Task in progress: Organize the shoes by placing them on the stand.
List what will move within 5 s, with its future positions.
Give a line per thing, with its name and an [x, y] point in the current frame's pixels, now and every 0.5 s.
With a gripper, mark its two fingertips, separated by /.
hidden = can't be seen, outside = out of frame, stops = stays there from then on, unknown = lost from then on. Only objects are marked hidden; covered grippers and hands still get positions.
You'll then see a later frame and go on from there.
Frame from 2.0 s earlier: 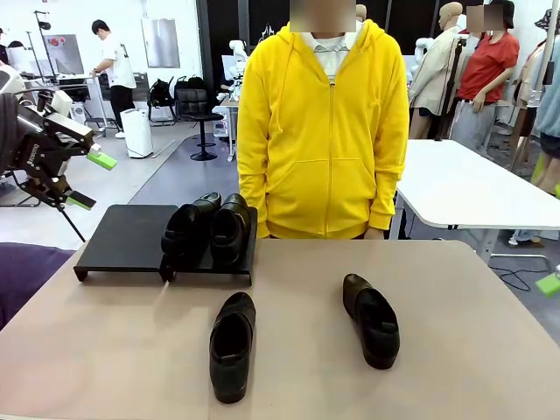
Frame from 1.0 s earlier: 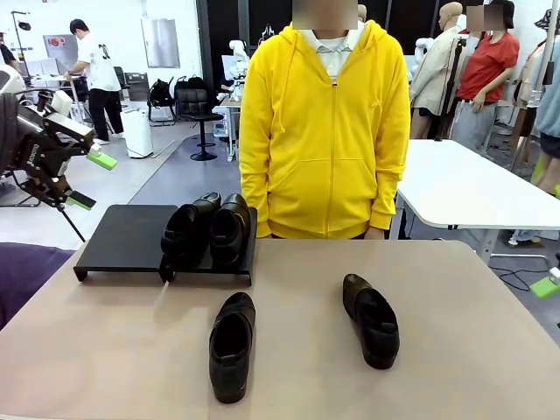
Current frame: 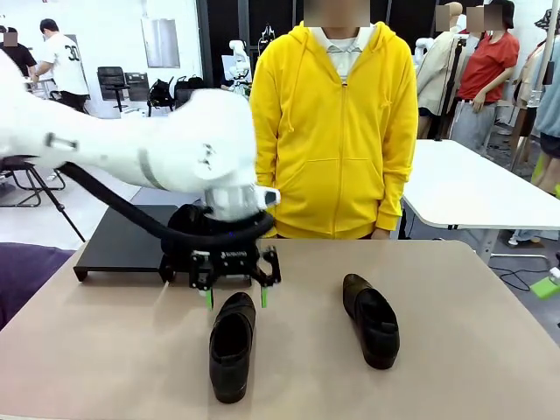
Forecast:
black leather shoe: [232, 347] [232, 347] [232, 347] [232, 347] [232, 347] [229, 345] [206, 325] [134, 279] [97, 279] [61, 279] [67, 260]
robot's left gripper: [265, 307]/[216, 308] [268, 303]/[220, 305] [280, 332]/[234, 337] [273, 347]/[227, 351] [264, 349]/[237, 350] [250, 353]/[247, 353] [232, 328]/[230, 328] [138, 282]/[136, 281] [47, 283]/[45, 283] [66, 282]/[64, 282] [77, 256]/[75, 255]

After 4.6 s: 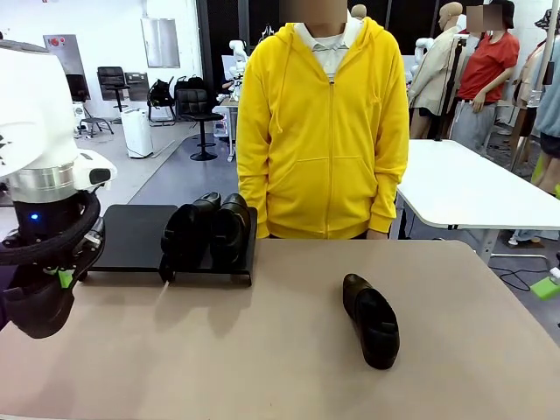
black leather shoe: [53, 279] [70, 255] [86, 231] [97, 218] [100, 224] [103, 229] stops
robot's left gripper: [65, 282]/[63, 282] [83, 240]/[81, 240] [98, 214]/[97, 214] [104, 220]/[102, 220] [109, 231]/[106, 230] [117, 220]/[97, 218] [122, 205]/[85, 204] [35, 242]/[16, 258] outside [4, 251]/outside [2, 251]/outside

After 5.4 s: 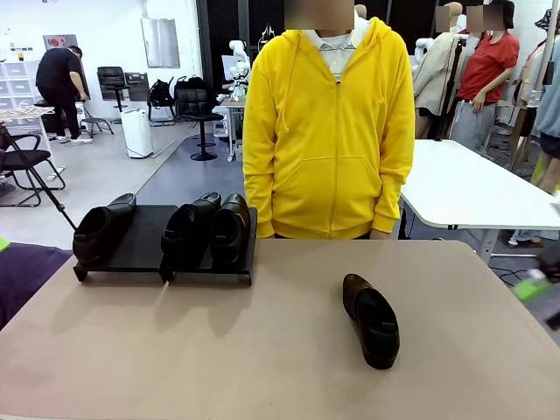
black leather shoe: [372, 321] [372, 321] [372, 321] [372, 321] [372, 321] [372, 321] [369, 321] [377, 313] [393, 300] [392, 289] [328, 279]
robot's right gripper: [546, 326]/[511, 294] [381, 286]/[340, 283] [377, 285]/[337, 284] [372, 305]/[331, 306] [369, 318]/[329, 319] [362, 320]/[334, 321] [353, 322]/[346, 322] [351, 321]/[349, 321] [367, 308]/[364, 308] [389, 293]/[385, 293] [388, 294]/[385, 293]

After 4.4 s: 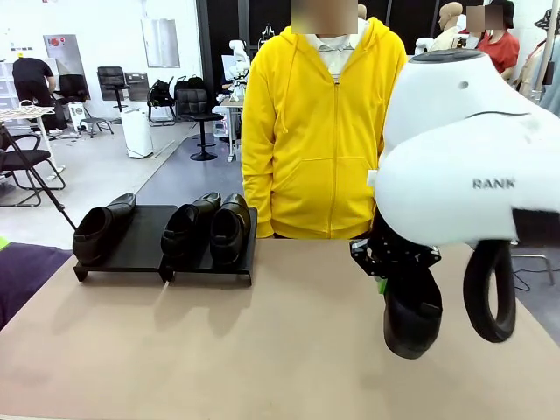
black leather shoe: [405, 291] [341, 281] [276, 271] [211, 261] [190, 266] [232, 300] [259, 333] [260, 353] [260, 362] stops
robot's right gripper: [387, 290]/[383, 290] [388, 294]/[385, 294] [303, 270]/[300, 270] [184, 261]/[182, 261] [163, 252]/[161, 252] [230, 306]/[227, 306] [236, 330]/[233, 330] [247, 347]/[243, 347] [261, 341]/[234, 341] [292, 305]/[241, 304] [427, 295]/[373, 277]

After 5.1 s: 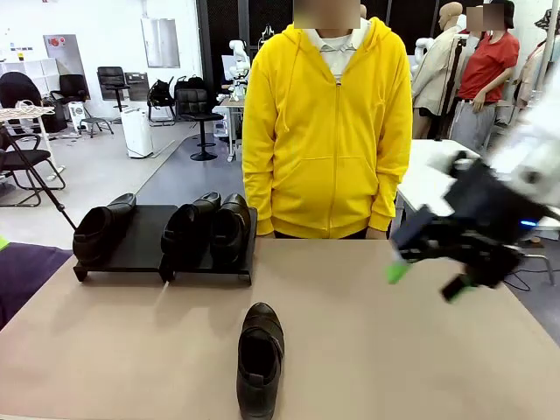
robot's left gripper: [1, 250]/outside [1, 250]/outside [1, 250]/outside [1, 250]/outside [120, 259]/[85, 284] [226, 305]/[183, 319] [229, 308]/[185, 325] [246, 356]/[197, 370] [257, 363]/[210, 377] [249, 370]/[216, 379] [236, 375]/[228, 377]
robot's right gripper: [455, 300]/[402, 276] [496, 291]/[445, 257] [489, 296]/[436, 264] stops

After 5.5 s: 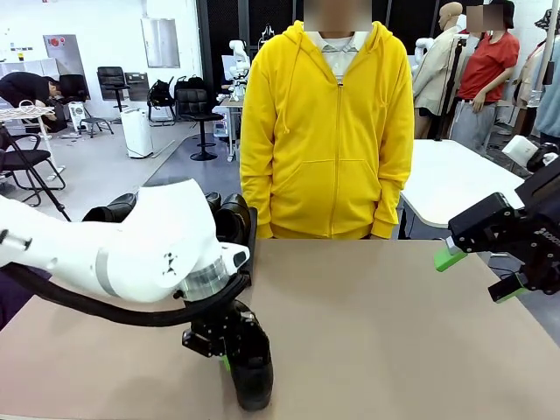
black leather shoe: [248, 354] [219, 295] [127, 270] [123, 270] [130, 245] [131, 223] [127, 217] [131, 218] [136, 226] stops
robot's left gripper: [235, 365]/[233, 365] [202, 301]/[200, 301] [91, 279]/[89, 280] [102, 284]/[100, 284] [106, 263]/[105, 263] [109, 226]/[108, 226] [109, 226]/[108, 226] [116, 231]/[114, 231] [120, 236]/[118, 236] [132, 226]/[113, 228] [143, 210]/[108, 214]

